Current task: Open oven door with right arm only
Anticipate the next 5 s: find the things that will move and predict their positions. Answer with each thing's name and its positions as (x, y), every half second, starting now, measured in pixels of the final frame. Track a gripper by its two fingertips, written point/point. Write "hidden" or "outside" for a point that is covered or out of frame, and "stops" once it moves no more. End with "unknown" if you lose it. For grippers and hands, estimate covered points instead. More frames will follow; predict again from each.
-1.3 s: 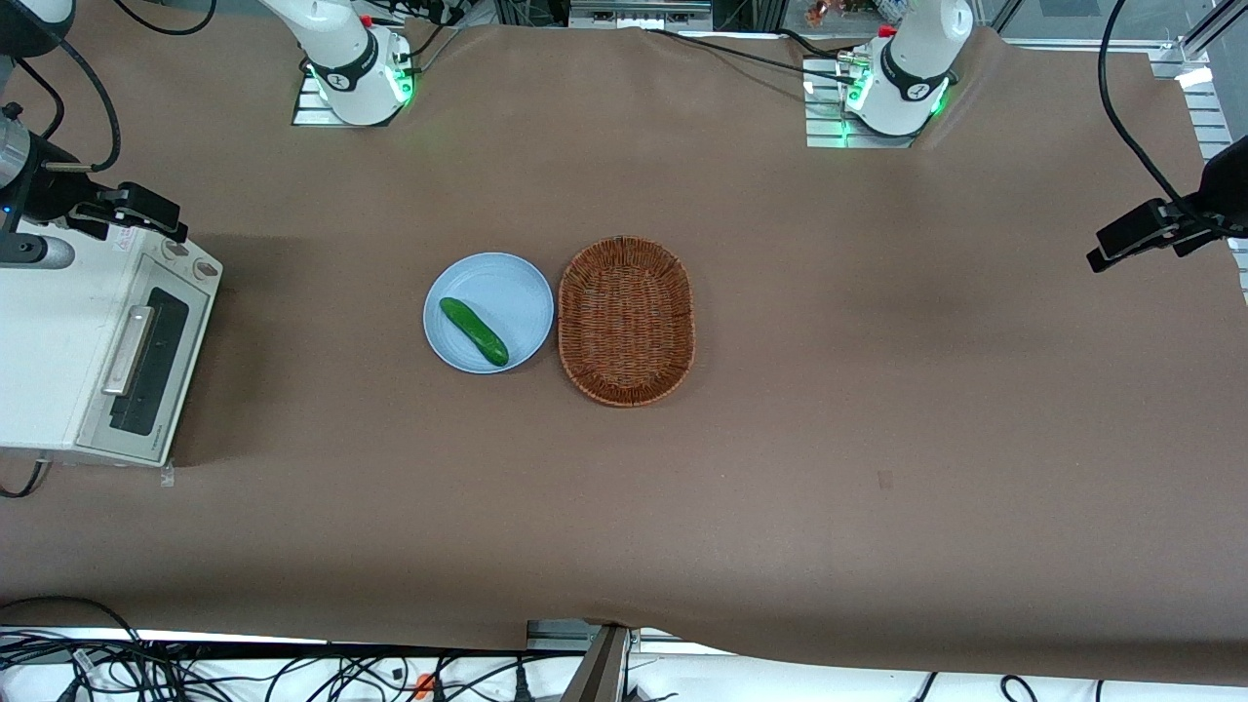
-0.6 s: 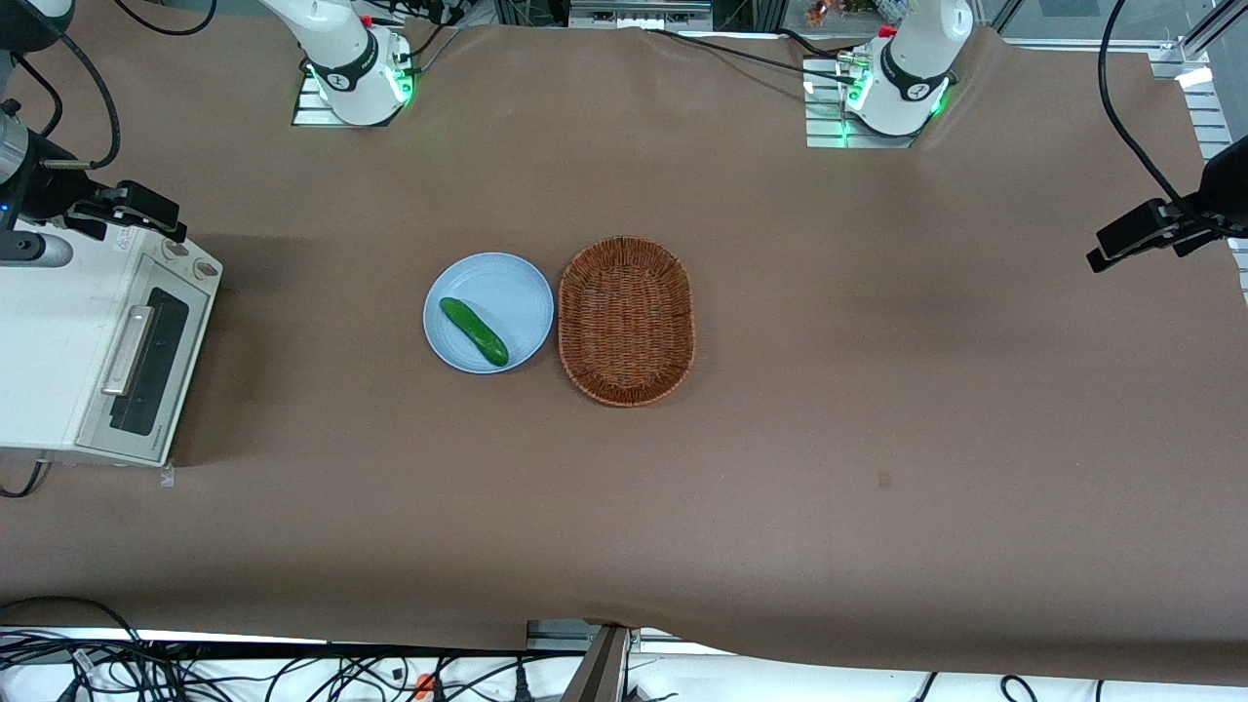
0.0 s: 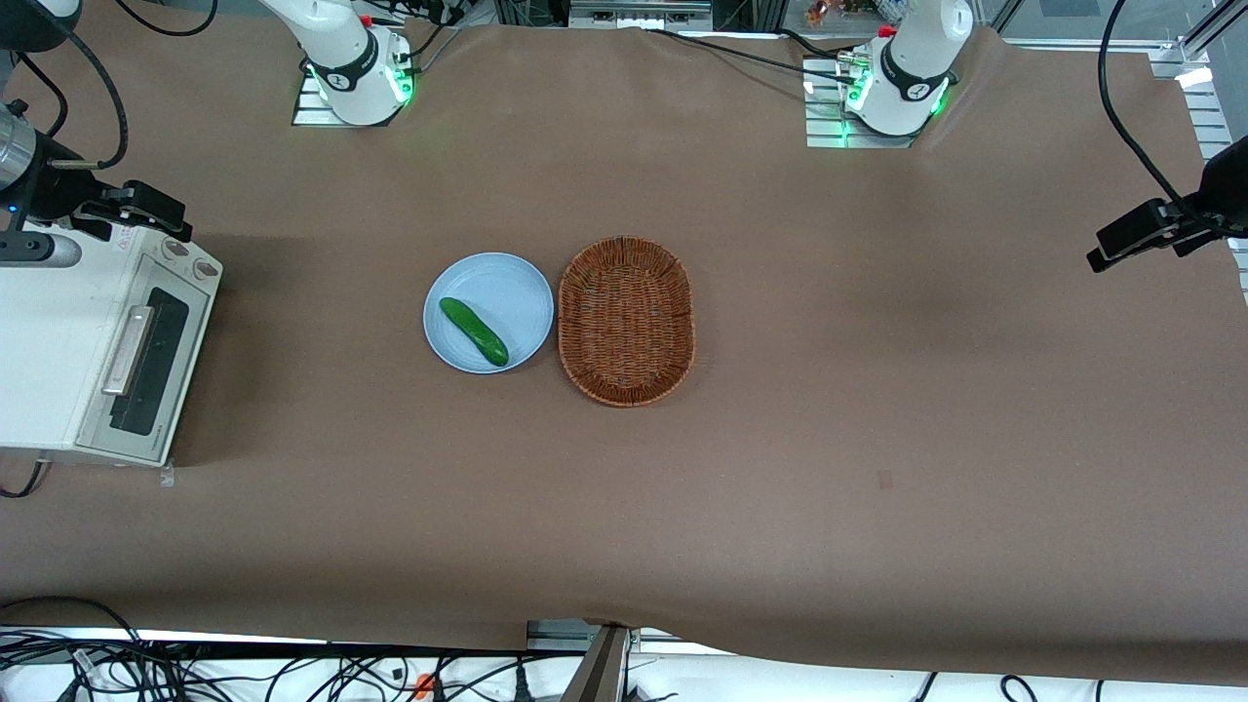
oven door with glass window: (146, 361) (146, 361) (146, 361) (146, 361) (146, 361) (146, 361) (146, 361) (148, 361) (166, 362) (190, 365) (210, 372)
gripper: (113, 234)/(185, 235) (132, 245)/(202, 246) (167, 245)/(205, 245) (140, 266)/(141, 266) (131, 335)/(132, 335) (129, 347)/(129, 347) (123, 347)/(123, 347) (124, 348)/(125, 348) (172, 354)/(173, 354) (225, 366)/(226, 367) (275, 383)/(275, 383)

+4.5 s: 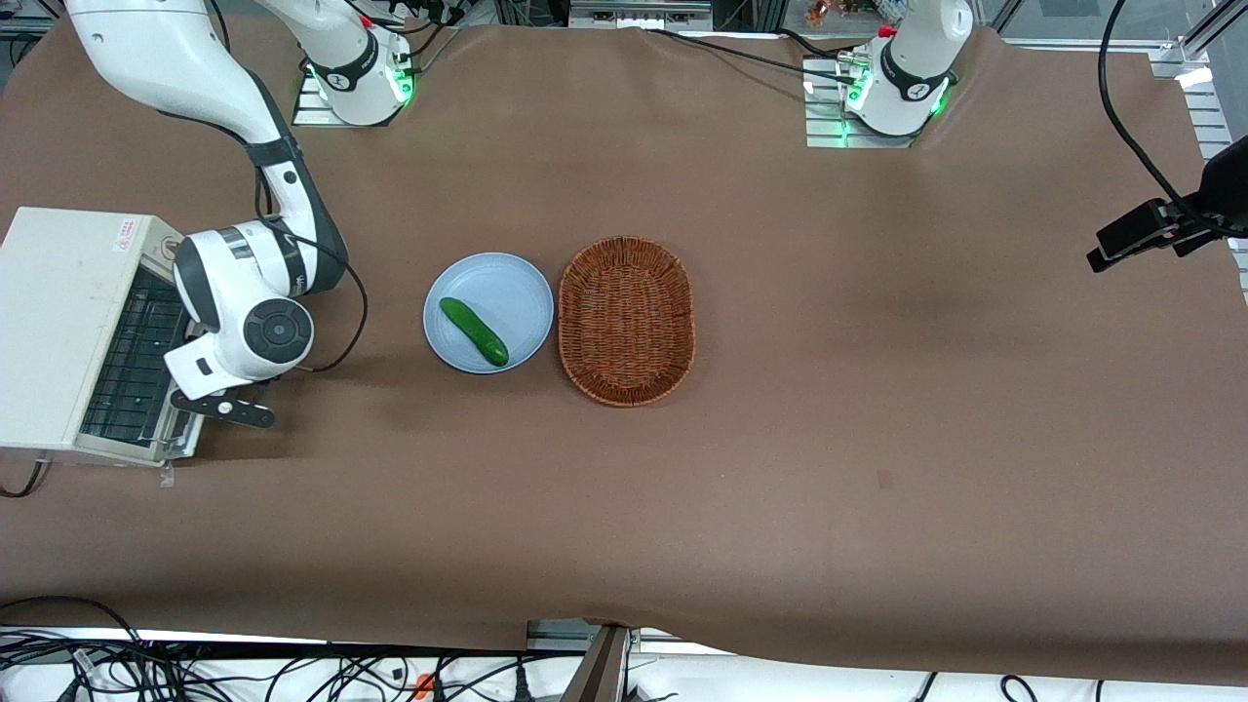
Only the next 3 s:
oven door with glass window: (189, 365) (209, 372) (228, 379) stops
gripper: (221, 365)/(222, 366) (273, 382)/(274, 383) (308, 375)/(309, 375) (320, 362)/(346, 372) (214, 298)/(280, 305) (71, 242)/(146, 237) (89, 214)/(160, 208)

